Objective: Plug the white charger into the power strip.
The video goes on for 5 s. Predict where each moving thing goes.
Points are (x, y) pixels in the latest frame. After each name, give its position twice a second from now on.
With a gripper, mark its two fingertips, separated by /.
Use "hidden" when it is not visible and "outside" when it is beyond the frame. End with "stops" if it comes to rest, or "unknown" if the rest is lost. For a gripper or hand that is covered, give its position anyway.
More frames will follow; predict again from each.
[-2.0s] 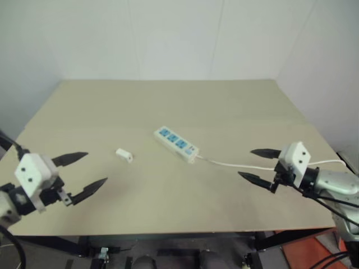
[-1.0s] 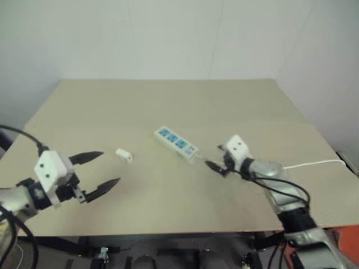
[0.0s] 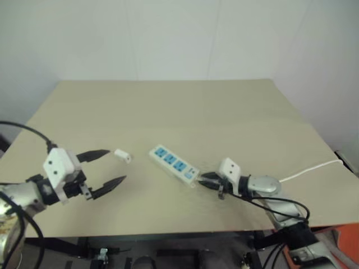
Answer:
white power strip with blue sockets: (174, 165) (175, 165) (176, 165) (174, 164) (171, 164) (172, 165) (172, 165) (175, 178) (171, 183) stops
left gripper: (111, 151)/(127, 175) (111, 150)/(127, 175) (114, 149)/(130, 174) (115, 149)/(130, 174) (115, 149)/(130, 174) (116, 142)/(130, 168) (118, 134)/(130, 160) (119, 117)/(123, 143) (123, 133)/(111, 155) (128, 142)/(113, 161) (130, 145)/(117, 162)
right gripper: (200, 175)/(198, 182) (210, 160)/(198, 176) (192, 160)/(177, 175) (190, 161)/(175, 176) (188, 162)/(173, 178) (189, 161)/(176, 178) (190, 160)/(179, 177) (192, 168)/(187, 189) (187, 172)/(184, 194) stops

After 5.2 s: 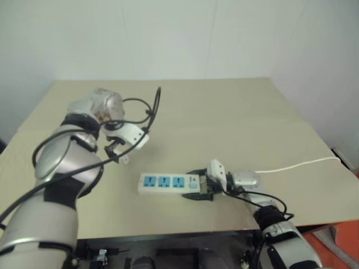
white charger: (120, 156) (121, 156) (123, 156) (123, 156) (133, 146) (146, 133) (159, 127) (167, 147) (175, 166) (177, 176) (178, 179)
left gripper: (130, 147)/(118, 163) (131, 150)/(118, 167) (132, 152)/(118, 170) (128, 155)/(121, 164) (138, 142)/(136, 151) (151, 126)/(153, 136) (163, 117)/(169, 128) (171, 138)/(176, 149) (179, 158)/(182, 169) (182, 168)/(185, 179) (181, 171)/(185, 182)

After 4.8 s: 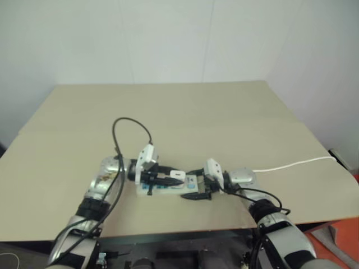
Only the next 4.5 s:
left gripper: (181, 171)/(185, 182) (182, 172)/(185, 183) (181, 173)/(185, 184) (181, 174)/(184, 185) (181, 174)/(184, 186) (180, 174)/(184, 187) (178, 167)/(179, 189) (160, 147)/(161, 169) (146, 149)/(147, 173) (117, 161)/(119, 186)
right gripper: (183, 174)/(180, 196) (183, 174)/(180, 196) (183, 174)/(180, 196) (183, 174)/(180, 196) (183, 174)/(180, 196) (183, 174)/(180, 196) (183, 174)/(180, 196) (187, 172)/(184, 195) (204, 168)/(202, 190) (236, 166)/(233, 189)

